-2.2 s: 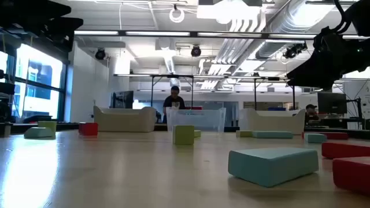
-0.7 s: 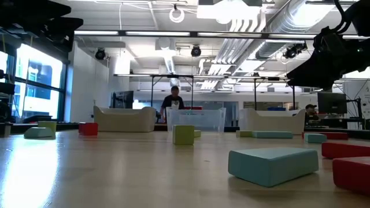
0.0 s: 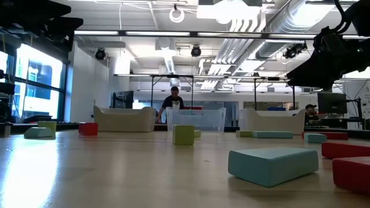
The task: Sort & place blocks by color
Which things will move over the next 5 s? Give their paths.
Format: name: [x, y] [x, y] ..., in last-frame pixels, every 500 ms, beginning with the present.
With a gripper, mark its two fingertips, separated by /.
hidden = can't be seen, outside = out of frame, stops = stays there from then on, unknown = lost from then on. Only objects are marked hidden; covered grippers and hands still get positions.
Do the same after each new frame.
robot's left gripper: [84, 23]/[73, 13] [85, 21]/[74, 11] [85, 22]/[75, 10] [90, 21]/[83, 9] [97, 42]/[97, 31] [101, 42]/[107, 32] [102, 56]/[112, 49] [101, 80]/[115, 74] [92, 102]/[109, 97] [80, 108]/[99, 105] [75, 119]/[95, 118]

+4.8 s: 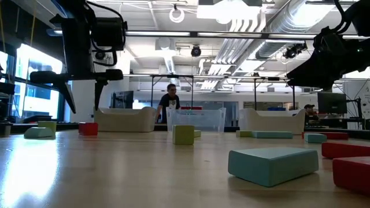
red block: [88, 129] [88, 129] [88, 129] [88, 129] [88, 129] [96, 120] [118, 98] [135, 81] [126, 94] [124, 106] hidden
robot's left gripper: [76, 114]/[95, 112] [78, 125]/[98, 124] [79, 125]/[98, 123] [76, 128]/[95, 127] [80, 132]/[94, 132] [92, 129]/[100, 129] [130, 100]/[136, 98] [132, 84]/[137, 82] [123, 99]/[128, 98] [122, 110]/[127, 109] [127, 103]/[135, 101]

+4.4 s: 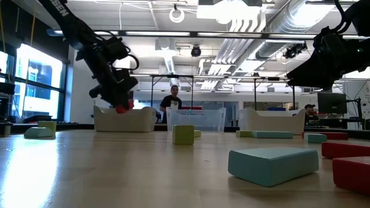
robot's left gripper: [122, 109]/[127, 108] [123, 108]/[131, 106] [148, 80]/[153, 74] [160, 62]/[166, 53] [177, 39]/[182, 24] [179, 30]/[186, 14] [176, 27]/[183, 11] [158, 33]/[166, 20] [148, 44]/[155, 34] [148, 46]/[154, 37] [145, 50]/[151, 42]
robot's right gripper: [286, 78]/[287, 84] [286, 78]/[287, 84] [286, 78]/[287, 84] [287, 79]/[287, 83] [287, 80]/[286, 82] [284, 71]/[286, 82] [282, 56]/[282, 69] [277, 50]/[278, 59] [275, 73]/[277, 78] [260, 81]/[263, 85] [280, 108]/[277, 109]

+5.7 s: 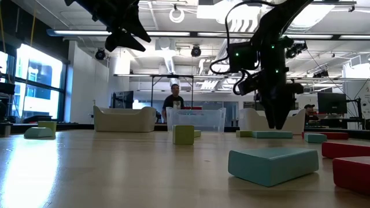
long teal block: [272, 135] [272, 135] [273, 134] [268, 114] [262, 95] hidden hidden hidden hidden hidden hidden
robot's left gripper: [145, 50]/[150, 42] [145, 50]/[150, 43] [145, 50]/[150, 43] [145, 50]/[150, 43] [153, 40]/[158, 31] [158, 40]/[164, 31] [170, 71]/[177, 64] [177, 92]/[185, 87] [172, 101]/[179, 96] [168, 91]/[172, 87] [173, 87]/[176, 82]
robot's right gripper: [277, 131]/[272, 129] [278, 140]/[274, 138] [282, 137]/[280, 137] [279, 116]/[279, 117] [263, 94]/[266, 93] [259, 96]/[262, 96] [269, 118]/[272, 117] [272, 121]/[276, 119] [271, 121]/[277, 119] [254, 98]/[260, 97] [235, 70]/[242, 71]

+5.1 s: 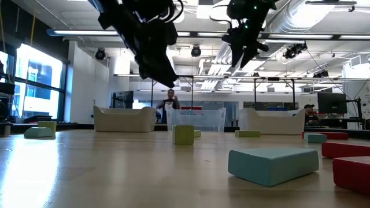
green cube: [183, 135] [183, 135] [183, 135] [183, 135] [183, 135] [184, 134] [185, 129] [186, 106] [184, 86] [180, 83] [181, 93]
robot's left gripper: [174, 86]/[176, 81] [175, 81]/[176, 71] [180, 96]/[186, 87] [180, 106]/[186, 100] [181, 130]/[188, 128] [181, 141]/[188, 143] [184, 140]/[187, 140] [188, 105]/[191, 104] [185, 89]/[188, 87] [181, 79]/[185, 77] [180, 98]/[185, 96]
robot's right gripper: [233, 67]/[240, 68] [228, 63]/[235, 64] [229, 63]/[236, 64] [229, 63]/[236, 64] [229, 63]/[236, 64] [229, 63]/[236, 64] [229, 63]/[236, 64] [229, 63]/[236, 65] [228, 62]/[236, 64] [222, 59]/[230, 61] [220, 58]/[228, 61]

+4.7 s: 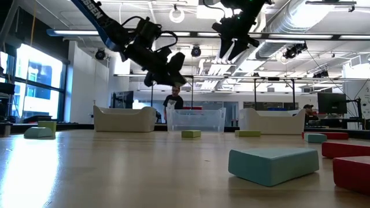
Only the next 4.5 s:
green cube: [179, 81] [183, 101] [188, 121] [189, 125] stops
robot's left gripper: [179, 85]/[183, 83] [183, 100]/[187, 99] [183, 105]/[189, 104] [181, 88]/[188, 86] [166, 64]/[171, 61] [167, 59]/[172, 55] [170, 57]/[174, 53] stops
robot's right gripper: [220, 58]/[228, 60] [221, 59]/[228, 61] [227, 65]/[234, 67] [228, 65]/[235, 68] [240, 63]/[248, 67] [256, 63]/[267, 64] [294, 86]/[306, 83] [312, 99]/[329, 97] [303, 117]/[324, 119] [305, 132]/[325, 132]

